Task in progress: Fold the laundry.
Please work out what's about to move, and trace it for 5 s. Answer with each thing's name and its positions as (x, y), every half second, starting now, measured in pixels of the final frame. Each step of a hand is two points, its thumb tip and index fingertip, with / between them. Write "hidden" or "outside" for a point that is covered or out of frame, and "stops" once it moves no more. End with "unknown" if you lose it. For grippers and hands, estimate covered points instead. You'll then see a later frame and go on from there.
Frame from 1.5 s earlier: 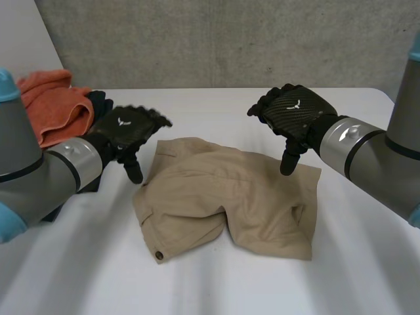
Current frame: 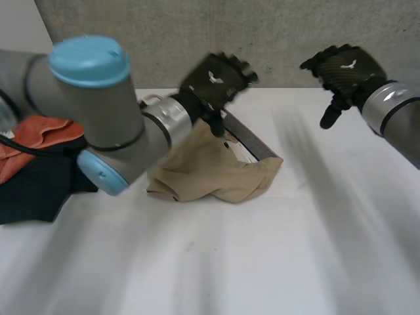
khaki shorts: (209, 157) (207, 150) (205, 143) (194, 152) (185, 162) (191, 160) (185, 137) (170, 99) (190, 66) (196, 129) (198, 146)
left robot hand: (219, 134)/(256, 79) (202, 149)/(227, 108) (184, 164)/(198, 137) (156, 155)/(167, 121) (134, 150)/(145, 108) (153, 184)/(157, 154) (131, 133)/(137, 115) (81, 27)/(97, 20) outside (154, 171)/(165, 150) (124, 173)/(135, 132)
right robot hand: (324, 126)/(301, 67) (300, 140)/(276, 96) (275, 155)/(252, 125) (251, 165)/(233, 137) (229, 170)/(218, 143) (218, 162)/(207, 134) (238, 118)/(227, 91) (278, 50)/(267, 26) outside (254, 177)/(234, 148) (273, 190)/(255, 140)

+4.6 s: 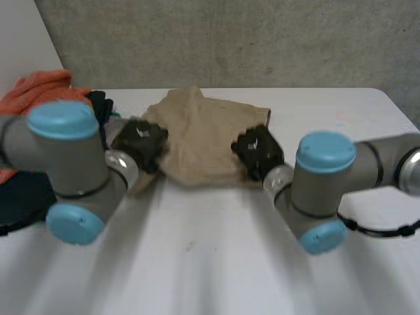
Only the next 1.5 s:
left robot hand: (154, 171)/(165, 150) (116, 174)/(127, 128) (125, 180)/(133, 151) (130, 184)/(136, 164)
right robot hand: (254, 177)/(234, 148) (278, 194)/(260, 138) (269, 191)/(254, 157) (264, 189)/(251, 167)

